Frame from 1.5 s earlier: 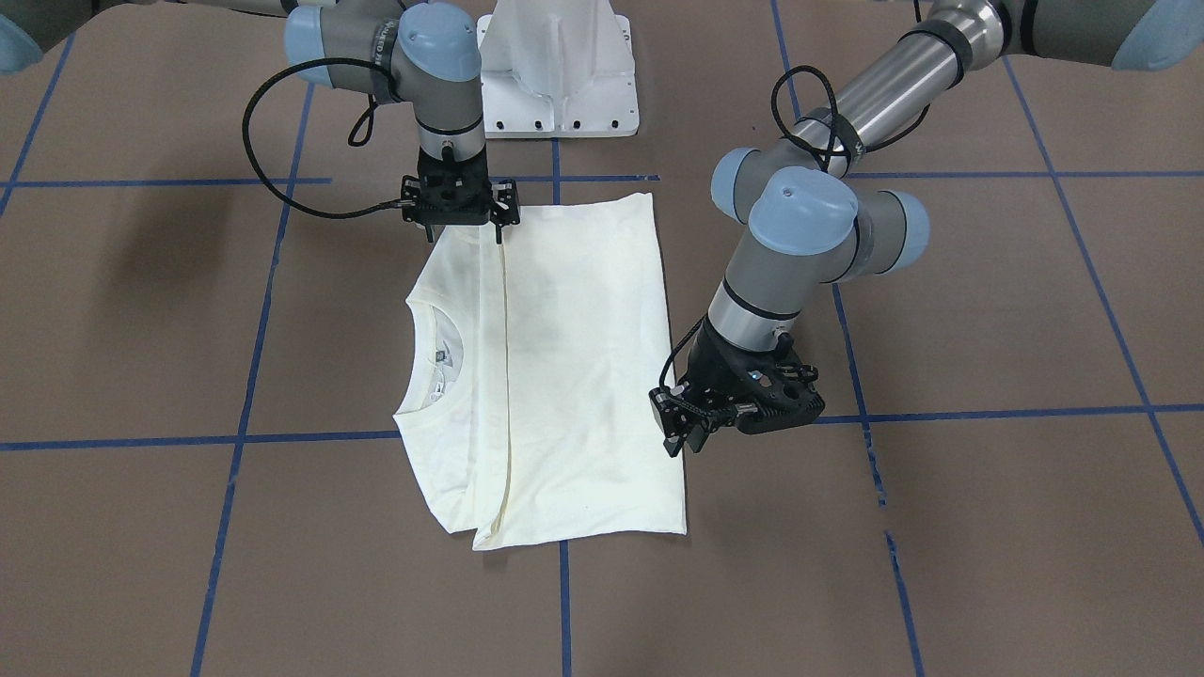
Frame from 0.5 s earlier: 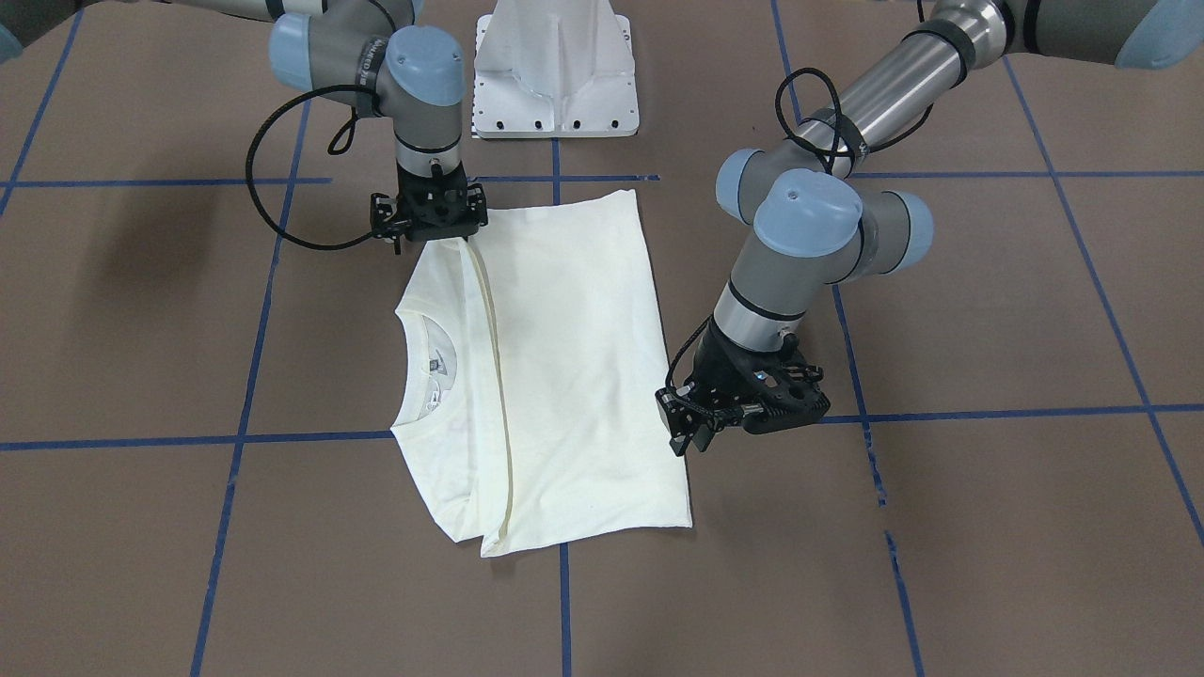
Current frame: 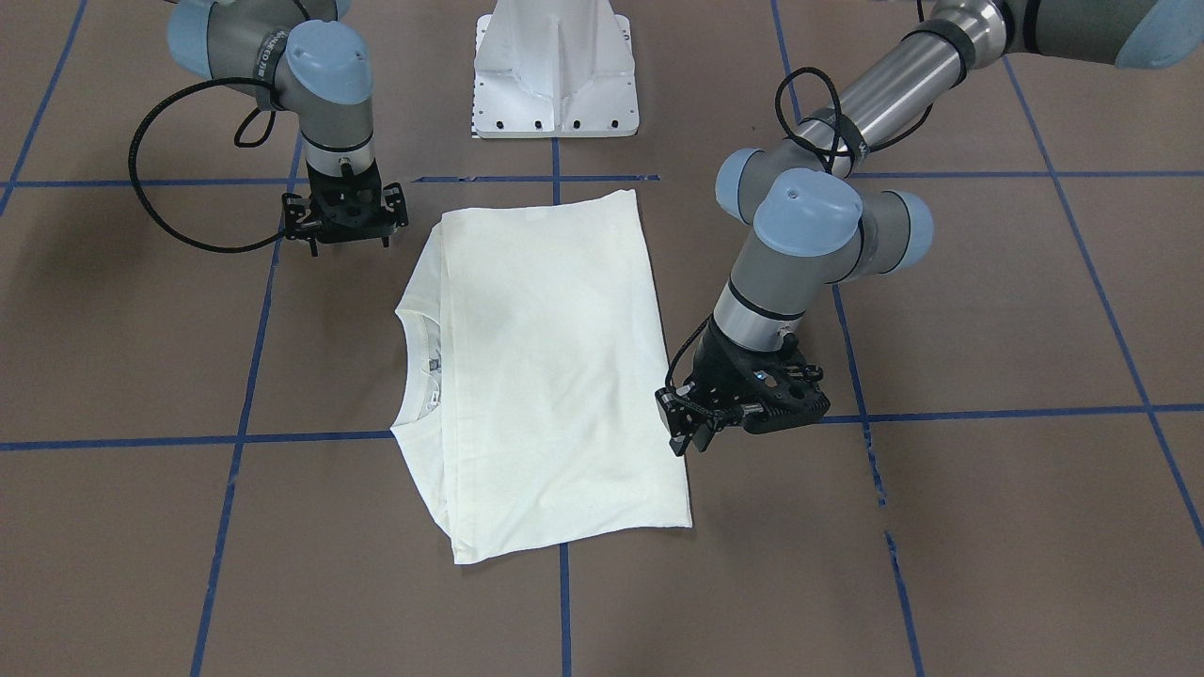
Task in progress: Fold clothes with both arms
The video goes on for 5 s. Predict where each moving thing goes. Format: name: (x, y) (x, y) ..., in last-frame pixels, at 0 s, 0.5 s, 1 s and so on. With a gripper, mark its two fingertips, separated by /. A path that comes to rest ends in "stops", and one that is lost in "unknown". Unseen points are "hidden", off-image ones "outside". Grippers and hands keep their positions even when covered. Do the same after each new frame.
robot's left gripper: (696, 448)/(675, 452) (690, 442)/(669, 445) (691, 440)/(670, 443) (693, 431)/(672, 435) (691, 428)/(669, 431) (689, 427)/(667, 430) (670, 380)/(648, 382) (660, 251)/(636, 255) (651, 196)/(627, 205) stops
robot's right gripper: (384, 245)/(320, 254) (427, 240)/(363, 237) (471, 231)/(424, 212) (464, 244)/(430, 221) (461, 253)/(429, 230) (455, 245)/(443, 237) (458, 224)/(456, 223) (460, 214)/(458, 213) stops

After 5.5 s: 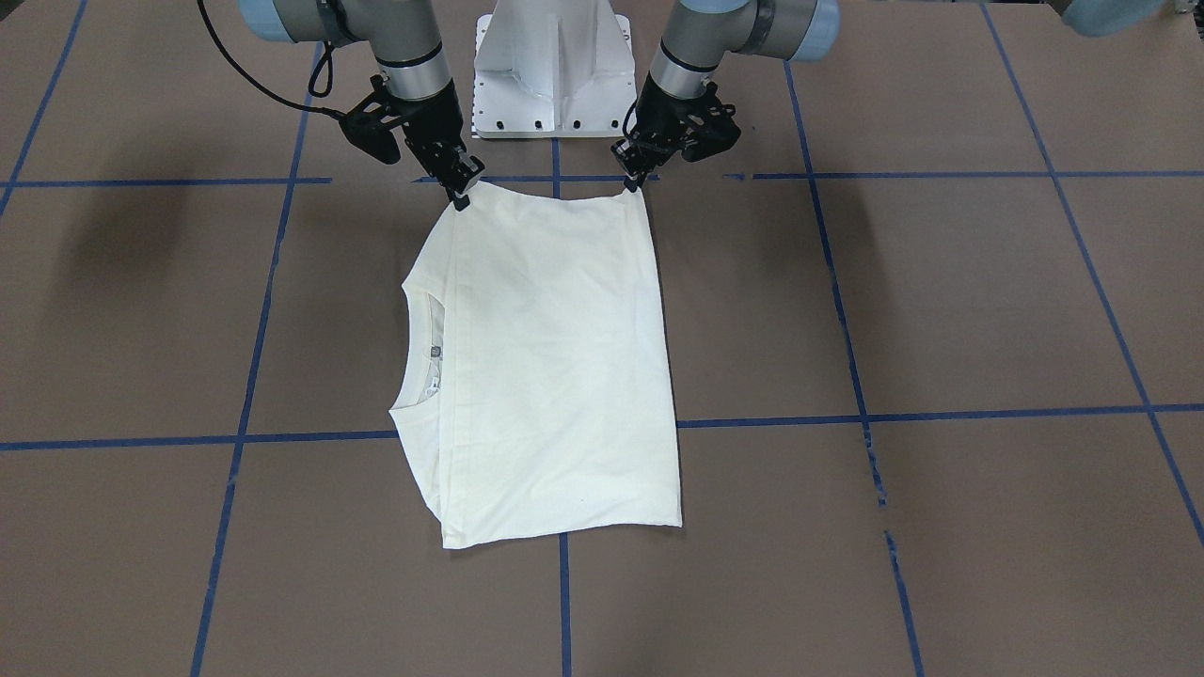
white T-shirt: (544, 365) (532, 328) (521, 296) (515, 335) (510, 368) (511, 375) (511, 382) stops
robot's left gripper: (630, 191)/(629, 191) (620, 143)/(619, 143) (607, 145)/(606, 145) (595, 264)/(594, 264) (597, 346)/(596, 346) (604, 382)/(603, 382) (612, 434)/(607, 435) (656, 422)/(622, 418) (655, 383)/(654, 383) (624, 355)/(623, 355) (597, 319)/(597, 319)
robot's right gripper: (463, 208)/(461, 207) (464, 142)/(462, 141) (439, 165)/(438, 164) (425, 265)/(423, 264) (417, 347)/(415, 346) (421, 384)/(419, 382) (420, 412)/(419, 410) (420, 419)/(418, 417) stops

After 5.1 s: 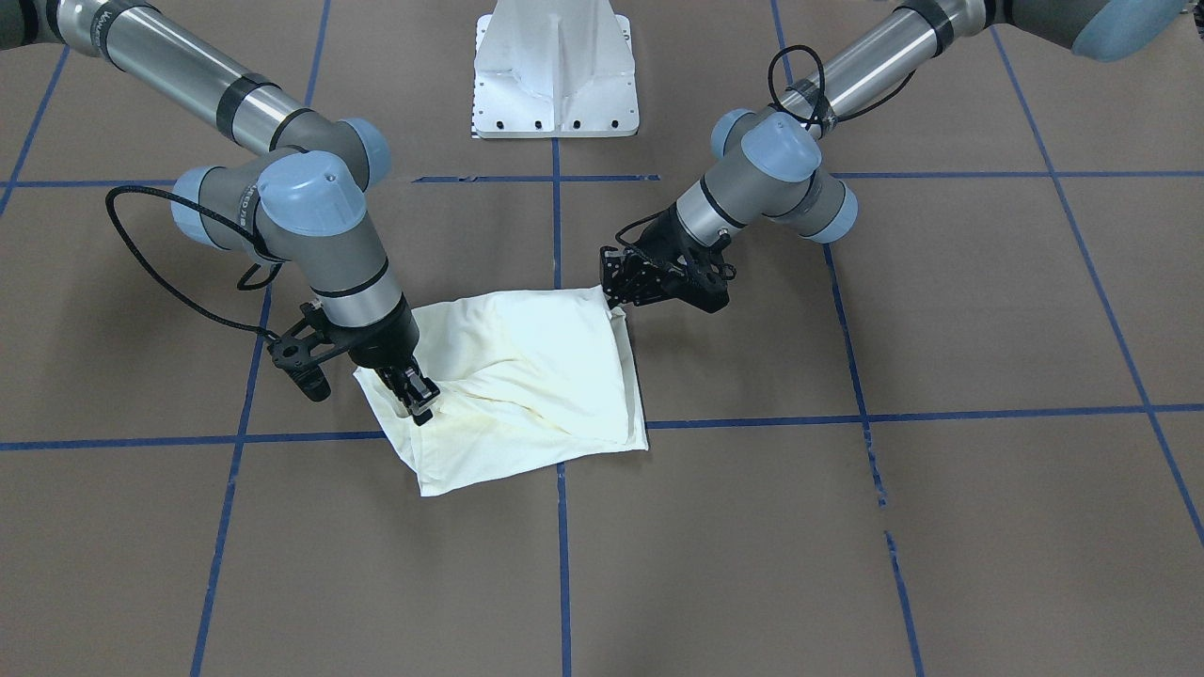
robot's left gripper: (595, 313)/(595, 313) (600, 282)/(599, 282) (591, 263)/(590, 263) (602, 239)/(602, 239) (600, 255)/(600, 255) (585, 298)/(585, 298) (618, 366)/(618, 366) (641, 400)/(626, 396) (642, 414)/(619, 408) (631, 418)/(617, 415) (632, 427)/(631, 427)
robot's right gripper: (424, 421)/(422, 420) (426, 420)/(424, 418) (426, 420)/(424, 418) (425, 422)/(424, 421) (437, 462)/(415, 441) (422, 497)/(376, 455) (436, 486)/(388, 447) (435, 483)/(387, 445) (438, 479)/(390, 441) stops

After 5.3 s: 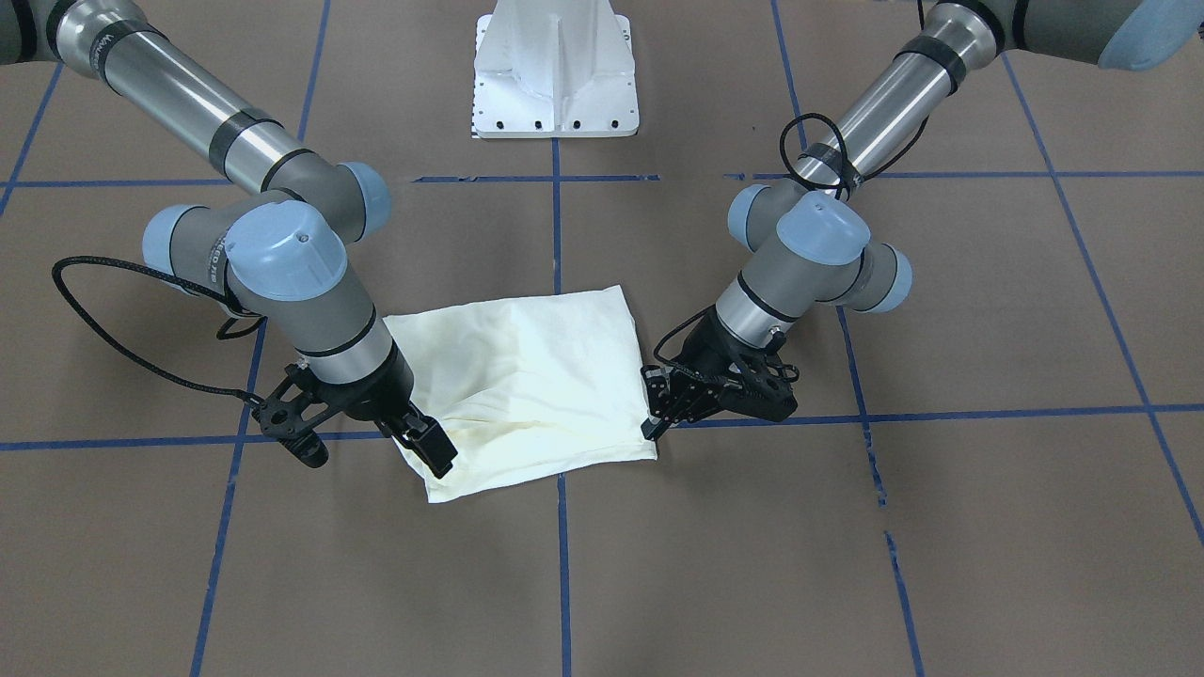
white T-shirt: (515, 393) (519, 395) (519, 395) (519, 395) (500, 419) (455, 474) (389, 527) (324, 564) (283, 580) (243, 597) (241, 598)
robot's left gripper: (646, 437)/(645, 437) (656, 439)/(655, 438) (664, 439)/(645, 435) (672, 443)/(648, 439) (684, 442)/(661, 438) stops
robot's right gripper: (443, 472)/(395, 435) (445, 469)/(398, 432) (500, 429)/(450, 400) (550, 384)/(501, 363) (511, 425)/(497, 418) (434, 509)/(432, 508) (361, 549)/(359, 549) (226, 610)/(225, 609) (159, 613)/(157, 612) (232, 589)/(213, 580) (220, 620)/(181, 598)

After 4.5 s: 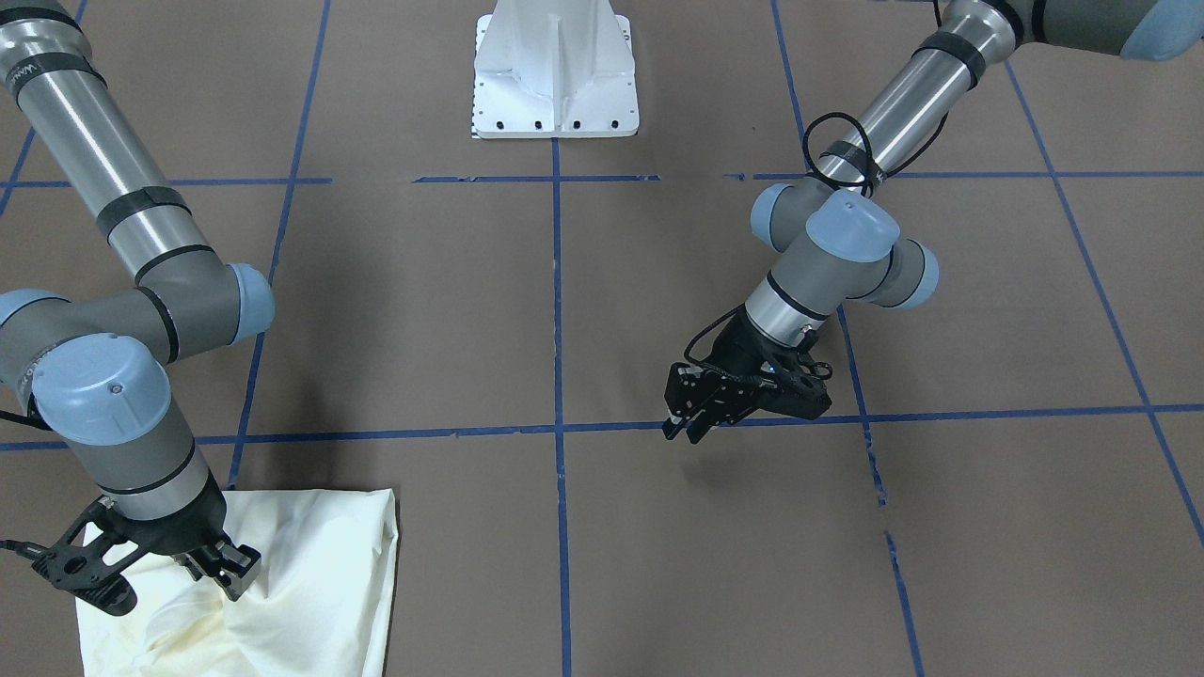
robot's left gripper: (688, 440)/(666, 436) (691, 440)/(668, 436) (698, 438)/(676, 434) (701, 438)/(679, 434) (702, 438)/(679, 434) (701, 438)/(679, 434) (703, 438)/(680, 434) (706, 437)/(683, 433) (701, 434)/(678, 430) (642, 421)/(620, 419) (534, 434)/(509, 433)
robot's right gripper: (232, 591)/(211, 580) (221, 622)/(181, 599) (151, 649)/(107, 627) (142, 668)/(106, 650) outside/(112, 662) (146, 671)/(119, 657) (121, 670)/(114, 667) outside outside outside/(38, 662) (67, 661)/(0, 621)

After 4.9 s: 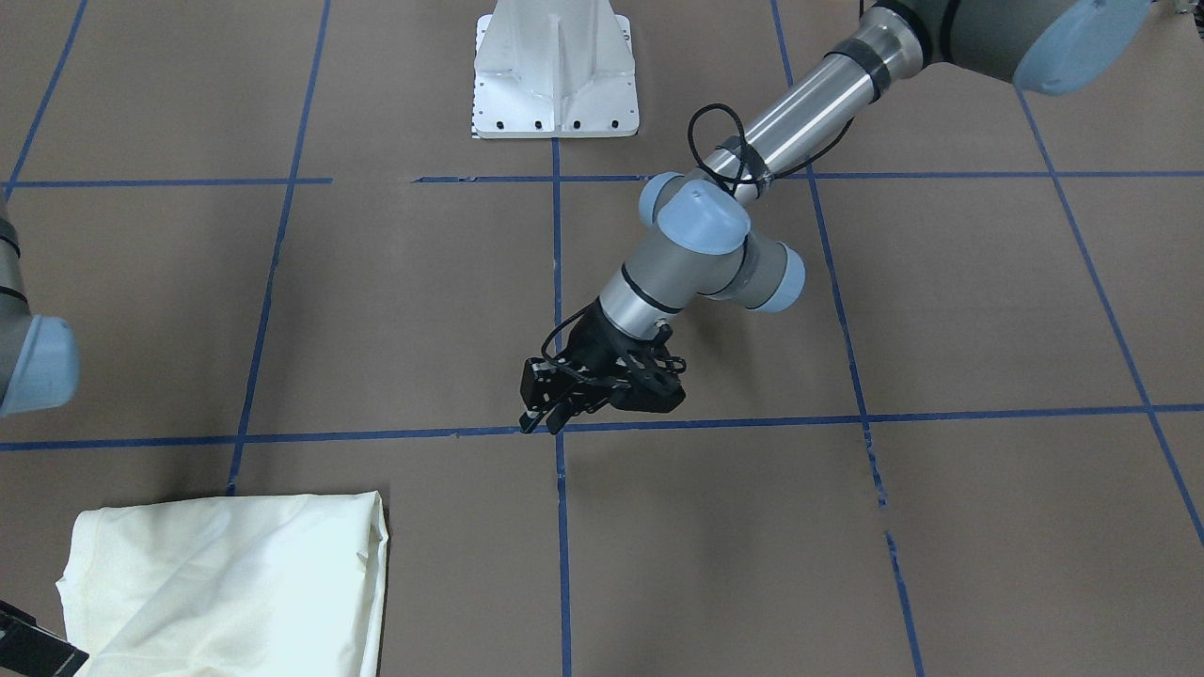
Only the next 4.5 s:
robot's left gripper: (547, 431)/(523, 430) (469, 457)/(437, 456) (438, 469)/(393, 467) (425, 493)/(375, 489) (596, 552)/(543, 546) (895, 590)/(840, 578) outside/(1169, 590) outside outside outside
robot's right gripper: (77, 666)/(10, 625) (36, 633)/outside (32, 627)/outside (49, 629)/outside (61, 594)/outside (151, 551)/(83, 530) (125, 471)/(58, 452) outside outside outside

